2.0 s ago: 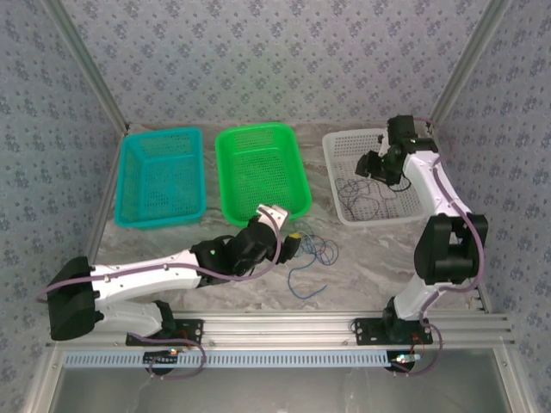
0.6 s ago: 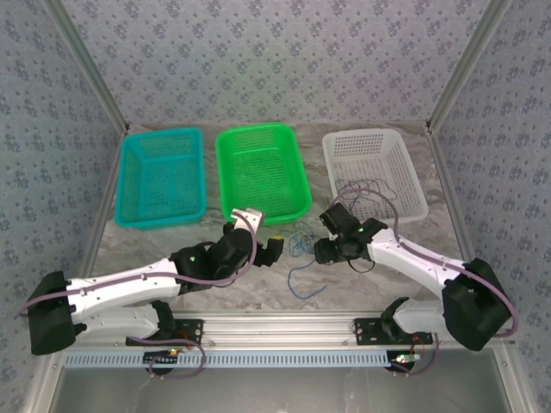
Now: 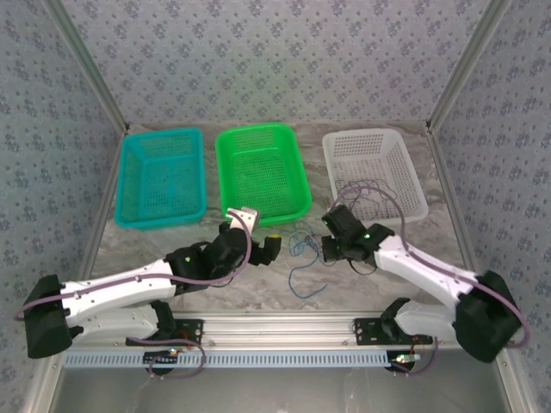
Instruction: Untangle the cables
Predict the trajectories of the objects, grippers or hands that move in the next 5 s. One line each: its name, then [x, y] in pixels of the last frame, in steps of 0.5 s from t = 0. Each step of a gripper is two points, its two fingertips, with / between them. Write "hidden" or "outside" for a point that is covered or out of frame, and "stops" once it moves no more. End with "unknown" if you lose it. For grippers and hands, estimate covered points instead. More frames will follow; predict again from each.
purple cable: [322, 248] [322, 242] [319, 228] [314, 222] [311, 218] [310, 217] [320, 211] [334, 200] [352, 190] [372, 182] [386, 173]
thin blue cable: [306, 247] [308, 247] [307, 240] [304, 236] [304, 234] [307, 235] [311, 235] stops
green cable: [302, 237] [304, 237] [304, 235] [302, 233] [302, 232] [305, 233] [310, 234] [312, 235] [314, 234] [317, 232] [319, 228]
robot's left gripper: [244, 226]/[275, 236] [251, 225]/[281, 236] [259, 227]/[288, 240] [268, 225]/[296, 239] [284, 220]/[311, 236] [299, 209]/[325, 227] [316, 219]/[332, 232] [312, 236]/[318, 240] [305, 245]/[310, 250] [296, 252]/[301, 255] [290, 257]/[293, 259]
robot's right gripper: [330, 247]/[331, 247] [333, 231]/[334, 231] [332, 209]/[332, 209] [324, 202]/[325, 202] [319, 199]/[320, 199] [312, 200]/[313, 200] [315, 193]/[316, 193] [341, 180]/[341, 180] [360, 174]/[361, 174] [382, 175]/[383, 175] [422, 152]/[423, 152]

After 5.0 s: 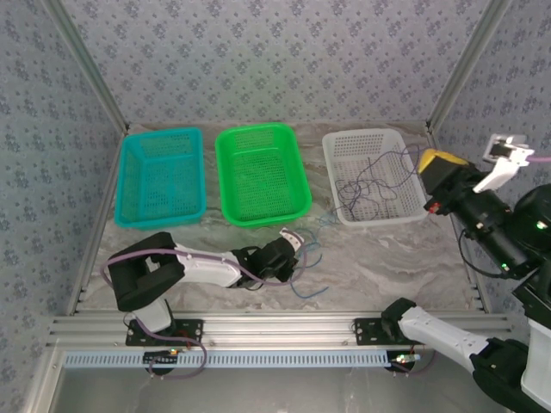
purple cable: [386, 173] [387, 165] [386, 167] [379, 182] [370, 193] [364, 198] stops
thin blue cable: [313, 238] [308, 249] [304, 255] [303, 257] [302, 258] [302, 259] [302, 259] [301, 256] [298, 251] [293, 245] [288, 238]
white cable: [303, 241] [299, 243] [296, 244] [294, 244] [293, 244] [293, 244] [293, 244] [292, 244] [290, 243] [283, 241] [272, 239]
green cable: [319, 228] [309, 235] [302, 239] [300, 239] [299, 239] [299, 239] [299, 239] [298, 239] [297, 239] [294, 240] [292, 240]
robot's left gripper: [290, 257]/[293, 259] [289, 256]/[291, 257] [288, 252]/[292, 255] [285, 246]/[290, 249] [283, 245]/[289, 249] [282, 244]/[288, 248] [278, 244]/[285, 247] [277, 245]/[284, 248] [279, 243]/[288, 246] [268, 246]/[287, 256] [245, 244]/[260, 250]
robot's right gripper: [423, 151]/[424, 152] [448, 135]/[449, 135] [398, 140]/[399, 141] [389, 159]/[389, 159] [375, 185]/[395, 193] [342, 221]/[361, 222] [298, 263]/[317, 256] [288, 261]/[301, 255] [293, 255]/[294, 255] [295, 241]/[296, 241] [300, 238]/[301, 238]

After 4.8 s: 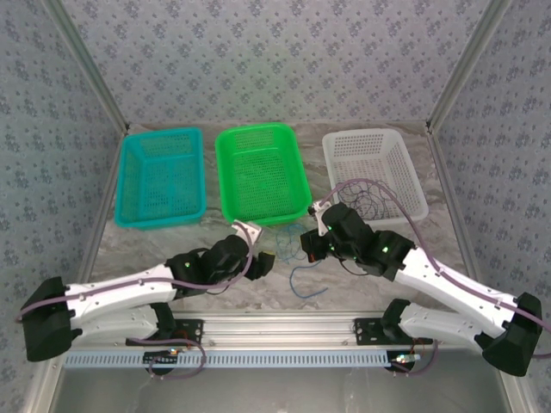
thin blue cable: [290, 241] [284, 235] [282, 222] [274, 205] [264, 188] [264, 186] [272, 191] [276, 197] [276, 201] stops
robot's left gripper: [253, 245]/[271, 254] [241, 241]/[262, 249] [253, 237]/[272, 247] [251, 234]/[272, 246] [237, 232]/[263, 241] [223, 231]/[250, 239] [211, 233]/[239, 240] [208, 234]/[237, 240] [212, 236]/[241, 242] [216, 238]/[245, 244] [210, 236]/[238, 239]
robot's right gripper: [302, 239]/[302, 239] [295, 228]/[296, 228] [291, 217]/[291, 217] [282, 199]/[283, 199] [275, 178]/[276, 178] [277, 170]/[278, 170] [279, 176]/[280, 176] [276, 184]/[293, 185] [283, 198]/[298, 199] [291, 253]/[306, 252] [287, 282]/[297, 280]

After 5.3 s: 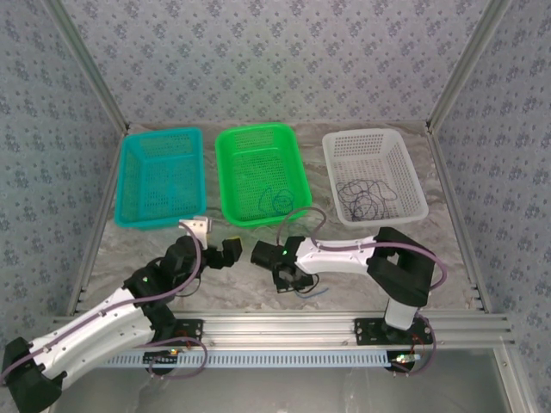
thick blue cable: [305, 279] hidden [281, 167] [282, 183] [272, 192] stops
robot's left gripper: [209, 236]/[237, 238] [208, 236]/[236, 238] [210, 238]/[238, 239] [207, 241]/[235, 242] [206, 241]/[234, 242] [207, 241]/[236, 242] [208, 241]/[236, 242] [208, 240]/[236, 241] [207, 240]/[235, 241] [208, 240]/[235, 240] [225, 240]/[251, 244]
robot's right gripper: [291, 285]/[294, 284] [291, 259]/[292, 259] [273, 171]/[274, 171] [272, 176]/[273, 176] [260, 178]/[276, 179] [278, 203]/[290, 204] [268, 241]/[278, 241] [269, 248]/[278, 249] [271, 248]/[272, 248] [272, 247]/[273, 247] [269, 238]/[270, 237]

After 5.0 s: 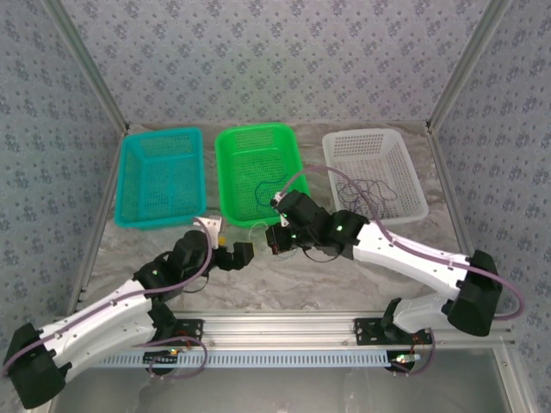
white cable: [263, 236] [263, 238] [263, 232] [263, 226] [262, 221] [263, 225] [273, 240] [284, 255] [289, 261] stops
robot's left gripper: [225, 240]/[251, 244] [238, 232]/[261, 237] [254, 226]/[255, 226] [252, 220]/[253, 220] [255, 218]/[256, 218] [246, 201]/[247, 201] [235, 187]/[238, 187] [235, 194]/[240, 195] [216, 226]/[231, 226] [221, 234]/[239, 232] [225, 243]/[241, 240]
robot's right gripper: [269, 237]/[269, 237] [268, 242]/[268, 242] [286, 240]/[287, 240] [280, 238]/[303, 234] [269, 234]/[294, 231] [270, 237]/[292, 236] [291, 252]/[313, 251] [298, 252]/[312, 251] [301, 274]/[317, 272] [302, 270]/[323, 271] [300, 263]/[307, 264]

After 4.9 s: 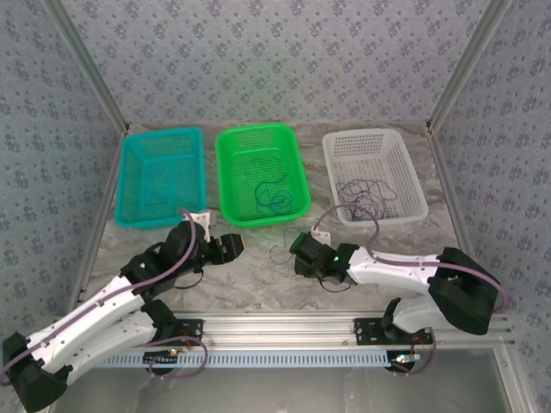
white cable: [290, 262] [286, 251] [279, 236] [277, 232] [277, 230] [276, 228] [276, 226] [276, 223] [275, 219] [272, 211] [266, 206]
robot's left gripper: [225, 243]/[241, 240] [225, 242]/[242, 239] [237, 233]/[254, 232] [260, 229]/[276, 232] [266, 229]/[270, 230] [257, 212]/[257, 212] [260, 207]/[260, 207] [261, 209]/[261, 209] [266, 206]/[266, 206] [261, 196]/[261, 196] [248, 182]/[248, 182]
robot's right gripper: [301, 263]/[314, 265] [293, 243]/[294, 243] [295, 218]/[296, 218] [290, 210]/[291, 210] [291, 204]/[292, 204] [302, 213]/[315, 211] [285, 225]/[312, 219] [289, 228]/[316, 223] [273, 224]/[302, 220] [281, 231]/[305, 230] [298, 253]/[323, 253]

